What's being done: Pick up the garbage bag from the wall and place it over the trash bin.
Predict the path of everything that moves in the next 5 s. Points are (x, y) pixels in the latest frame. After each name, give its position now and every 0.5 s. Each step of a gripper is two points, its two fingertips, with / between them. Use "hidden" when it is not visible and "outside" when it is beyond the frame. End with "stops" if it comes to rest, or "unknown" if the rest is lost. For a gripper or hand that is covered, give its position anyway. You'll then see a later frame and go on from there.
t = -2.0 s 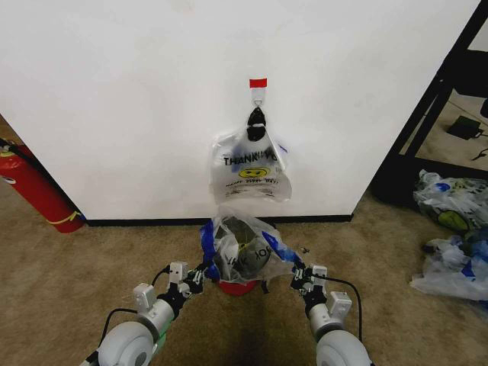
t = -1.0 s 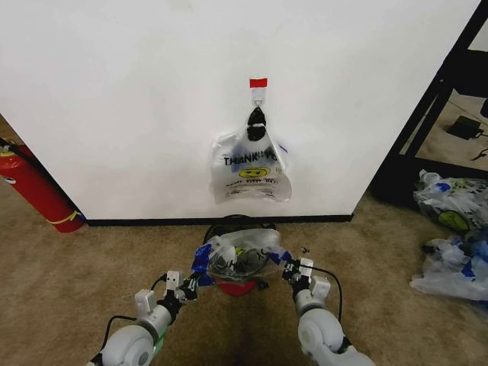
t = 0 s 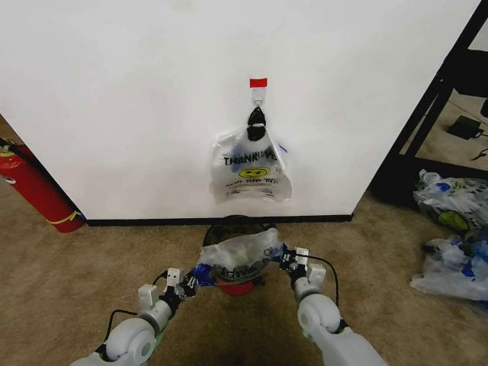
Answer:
clear plastic bag with blue handles: (239, 256) (239, 255) (242, 255) (243, 254) (244, 254) (245, 255) (245, 255) (245, 255) (245, 255) (239, 252) (231, 248)
red trash bin with black rim: (237, 255) (237, 255) (237, 255) (237, 255) (237, 255) (237, 255) (237, 255) (237, 255) (237, 255) (229, 252) (219, 250)
robot's left gripper: (198, 270)/(202, 270) (193, 270)/(211, 275) (186, 270)/(212, 280) (181, 250)/(208, 259) (184, 237)/(211, 247) (183, 229)/(210, 240) (182, 219)/(207, 227) (203, 217)/(223, 226) (209, 216)/(222, 222) (221, 227)/(222, 227) (203, 225)/(204, 225)
robot's right gripper: (285, 248)/(284, 248) (300, 252)/(286, 252) (308, 254)/(283, 257) (300, 255)/(281, 260) (303, 248)/(285, 255) (298, 265)/(278, 278) (306, 266)/(291, 289) (335, 263)/(317, 286) (340, 252)/(320, 272) (340, 241)/(319, 256) (334, 243)/(314, 257)

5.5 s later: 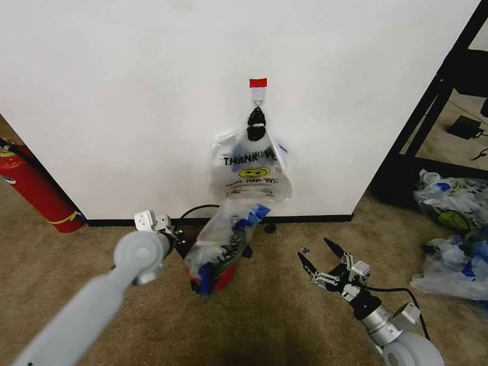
clear plastic bag with blue handles: (223, 244) (241, 246) (239, 257) (247, 263) stops
red trash bin with black rim: (210, 247) (225, 252) (224, 264) (234, 266) stops
robot's left gripper: (180, 236)/(180, 236) (195, 248)/(195, 248) (194, 264)/(194, 263) (203, 264)/(207, 262) (189, 258)/(207, 250) (169, 226)/(201, 224) (222, 221)/(252, 242) (249, 252)/(270, 278) (250, 261)/(265, 283) (249, 263)/(258, 276) (250, 266)/(251, 266)
robot's right gripper: (324, 240)/(302, 254) (325, 246)/(303, 260) (322, 250)/(299, 263) (321, 250)/(299, 264) (319, 250)/(296, 264) (323, 249)/(299, 259) (341, 249)/(312, 252) (347, 251)/(317, 252) (348, 248)/(319, 248) (345, 246)/(315, 246) (332, 255)/(304, 256)

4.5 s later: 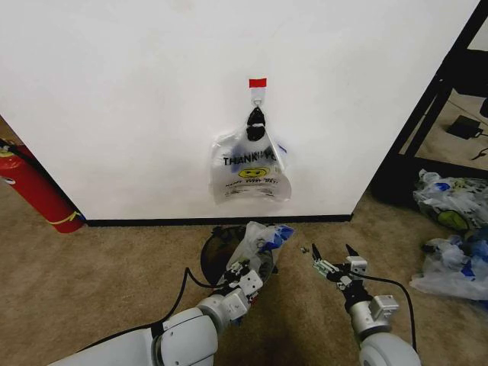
clear plastic bag with blue handles: (249, 266) (249, 266) (251, 265) (251, 265) (251, 265) (254, 270) (264, 265) stops
red trash bin with black rim: (237, 267) (237, 267) (237, 267) (237, 267) (237, 267) (235, 269) (252, 269) (257, 267) (262, 265) stops
robot's left gripper: (249, 263)/(258, 276) (250, 266)/(251, 266) (245, 261)/(245, 261) (246, 265)/(246, 265) (245, 264)/(245, 264) (243, 264)/(243, 264) (233, 251)/(233, 251) (224, 249)/(228, 251) (222, 219)/(240, 237) (265, 234)/(283, 266) (267, 239)/(280, 267)
robot's right gripper: (345, 246)/(315, 246) (332, 255)/(304, 256) (293, 263)/(267, 265) (282, 265)/(259, 264) (269, 265)/(258, 263) (267, 264)/(266, 264) (283, 260)/(283, 260) (292, 259)/(292, 259) stops

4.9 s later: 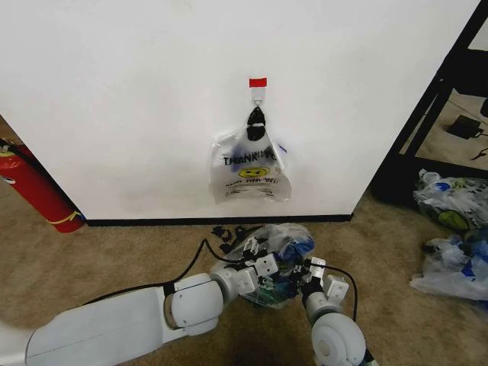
clear plastic bag with blue handles: (267, 265) (267, 265) (266, 265) (266, 264) (262, 261) (256, 258) (261, 258) (261, 255) (260, 255) (262, 255) (264, 256)
robot's left gripper: (266, 240)/(279, 268) (270, 240)/(279, 260) (276, 248)/(278, 252) (281, 232)/(281, 233) (262, 210)/(262, 210) (231, 209)/(231, 210) (216, 227)/(216, 227) (205, 217)/(212, 222) (171, 193)/(195, 205) (240, 228)/(268, 256) (256, 246)/(275, 270)
robot's right gripper: (295, 259)/(295, 259) (295, 259)/(295, 259) (294, 261)/(294, 260) (293, 262)/(293, 262) (289, 260)/(289, 260) (284, 254)/(284, 254) (295, 246)/(295, 246) (294, 246)/(294, 246) (295, 246)/(295, 246) (299, 248)/(299, 248) (299, 250)/(299, 250)

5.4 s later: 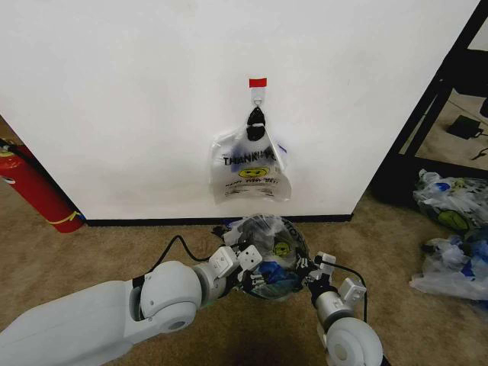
clear plastic bag with blue handles: (266, 256) (268, 255) (266, 255) (264, 256) (267, 247) (266, 248) (269, 247) (272, 244) stops
red trash bin with black rim: (267, 256) (269, 254) (271, 252) (268, 250) (266, 245) (267, 246) (270, 244) (272, 242) stops
robot's left gripper: (259, 259)/(268, 271) (256, 266)/(256, 266) (246, 278)/(247, 278) (244, 301)/(244, 301) (253, 278)/(253, 278) (234, 266)/(241, 275) (208, 255)/(228, 276) (239, 238)/(259, 253) (272, 241)/(276, 244) (290, 243)/(290, 243) (265, 237)/(265, 237)
robot's right gripper: (298, 249)/(298, 249) (298, 248)/(298, 248) (302, 247)/(302, 247) (300, 248)/(300, 248) (294, 249)/(294, 249) (297, 249)/(297, 249) (301, 247)/(301, 247) (301, 239)/(301, 239) (304, 237)/(304, 237) stops

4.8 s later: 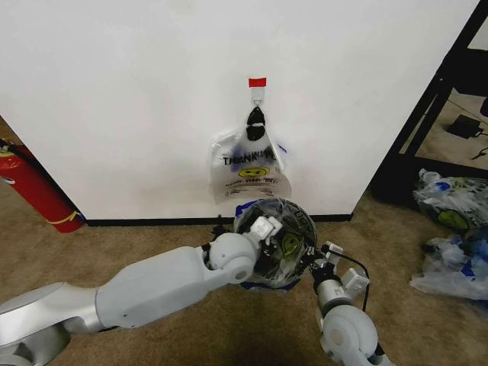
clear plastic bag with blue handles: (274, 245) (274, 246) (275, 247) (275, 248) (273, 250) (272, 253) (271, 255) (272, 254) (273, 255) (281, 251) (291, 247)
red trash bin with black rim: (274, 242) (274, 242) (276, 241) (276, 242) (275, 242) (274, 241) (273, 241) (274, 240) (276, 242) (283, 240) (293, 237)
robot's left gripper: (271, 235)/(272, 236) (262, 235)/(262, 235) (287, 239)/(287, 239) (271, 239)/(271, 239) (265, 235)/(265, 235) (285, 244)/(285, 244) (274, 241)/(274, 241) (271, 243)/(271, 243) (277, 243)/(279, 246) (256, 218)/(272, 231) (241, 220)/(271, 234)
robot's right gripper: (307, 238)/(306, 238) (306, 238)/(306, 238) (306, 236)/(306, 236) (309, 233)/(308, 233) (308, 233)/(308, 233) (305, 234)/(305, 234) (305, 233)/(305, 233) (307, 234)/(307, 233) (308, 235)/(308, 235) (311, 238)/(311, 238) (324, 239)/(324, 239)

